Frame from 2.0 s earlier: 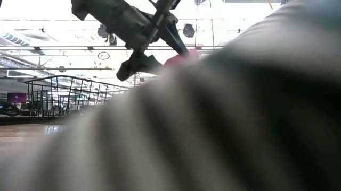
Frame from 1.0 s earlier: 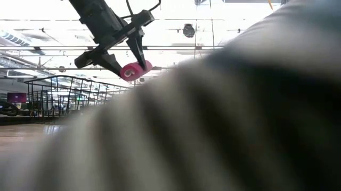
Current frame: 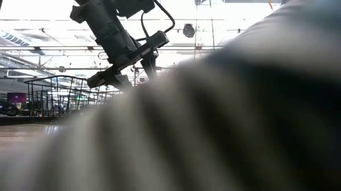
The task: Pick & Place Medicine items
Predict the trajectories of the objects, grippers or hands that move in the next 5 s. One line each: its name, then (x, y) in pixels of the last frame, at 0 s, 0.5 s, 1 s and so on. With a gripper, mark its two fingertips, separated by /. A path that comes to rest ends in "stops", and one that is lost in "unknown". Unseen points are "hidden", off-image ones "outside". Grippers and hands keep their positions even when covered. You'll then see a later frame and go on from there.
robot's left gripper: (146, 102)/(162, 91) (145, 102)/(161, 92) (142, 104)/(165, 90) (149, 100)/(170, 83) outside outside outside outside (204, 6)/outside (232, 72)/(250, 56) (242, 109)/(270, 104)
robot's right gripper: (248, 62)/(246, 65) (248, 62)/(246, 65) (248, 62)/(246, 65) (248, 62)/(246, 65) (248, 61)/(245, 64) (247, 59)/(245, 63) (247, 59)/(245, 63) (247, 59)/(245, 63) (247, 59)/(245, 63) (247, 57)/(244, 61) (245, 53)/(243, 57)

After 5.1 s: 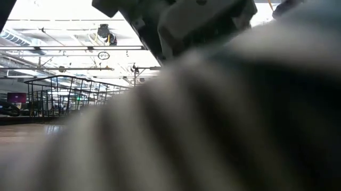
striped patterned cloth: (218, 120) (208, 110) (221, 107) (234, 103) (229, 105) (190, 106) (202, 111) (192, 106) (248, 109) (257, 122) (262, 126)
robot's left gripper: (242, 123)/(269, 122) (223, 168)/(243, 179) (248, 186)/(248, 187) (251, 51)/(251, 51) (235, 57)/(236, 56) (227, 122)/(231, 121) (230, 34)/(246, 2) (225, 112)/(238, 110) (220, 180)/outside outside (236, 182)/outside
robot's right gripper: (245, 53)/(243, 57) (245, 53)/(243, 57) (245, 53)/(243, 57) (245, 54)/(243, 58) (245, 53)/(243, 58) (245, 54)/(243, 58) (245, 54)/(243, 58) (245, 54)/(243, 59) (245, 54)/(242, 59) (245, 52)/(243, 58) outside/(294, 11)

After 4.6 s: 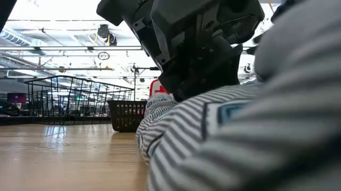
striped patterned cloth: (258, 125) (263, 126) (265, 126) (267, 128) (270, 129) (270, 129) (270, 129) (270, 128) (271, 128) (275, 129) (277, 129)
robot's left gripper: outside (237, 179)/(244, 190) (244, 175)/(251, 186) (248, 171)/(256, 181) (252, 168)/(260, 178) stops
robot's right gripper: (250, 47)/(245, 56) outside outside (331, 104)/(334, 134) (323, 109)/(317, 143) (319, 145)/(310, 169) (334, 93)/(315, 133) (338, 60)/(307, 108) outside/(296, 126) (290, 113)/(285, 150) (292, 132)/(288, 147)

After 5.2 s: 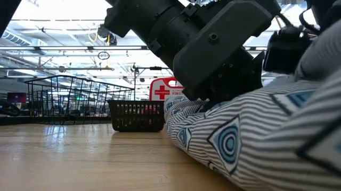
striped patterned cloth: (277, 129) (279, 95) (278, 96) (276, 106) (275, 113) (278, 107) (281, 101) (281, 105) (277, 116) (258, 124) (234, 129)
robot's left gripper: (258, 157)/(266, 166) outside outside outside outside outside outside (292, 29)/(310, 4) (295, 130)/(315, 113) outside outside
robot's right gripper: (294, 130)/(293, 131) outside outside (267, 3)/(267, 3) (270, 95)/(269, 95) (317, 28)/(293, 52) outside/(280, 35) outside/(275, 29) outside/(295, 28) outside outside

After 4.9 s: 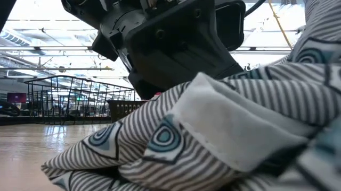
striped patterned cloth: (237, 130) (224, 127) (224, 128) (224, 128) (225, 129) (229, 128) (241, 122) (253, 115) (260, 108) (258, 107) (256, 109)
robot's left gripper: outside outside outside outside outside outside (226, 171)/(228, 158) (195, 56)/(197, 38) (278, 5)/outside (304, 96)/(322, 78) (308, 173)/(330, 167)
robot's right gripper: outside (304, 48)/(290, 77) (307, 89)/(307, 119) (302, 77)/(296, 122) (316, 97)/(305, 146) (306, 128)/(300, 144) (302, 9)/(302, 10) (319, 46)/(319, 46) (313, 136)/(313, 136) (322, 143)/(320, 144) outside

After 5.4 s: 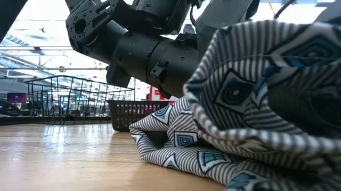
robot's left gripper: (306, 178)/(328, 174) (306, 179)/(327, 175) (305, 178)/(325, 173) (303, 176)/(322, 172) (302, 176)/(321, 172) (301, 175)/(319, 171) stops
robot's right gripper: outside outside outside/(320, 89) outside outside outside outside outside outside outside (336, 124)/(329, 151)

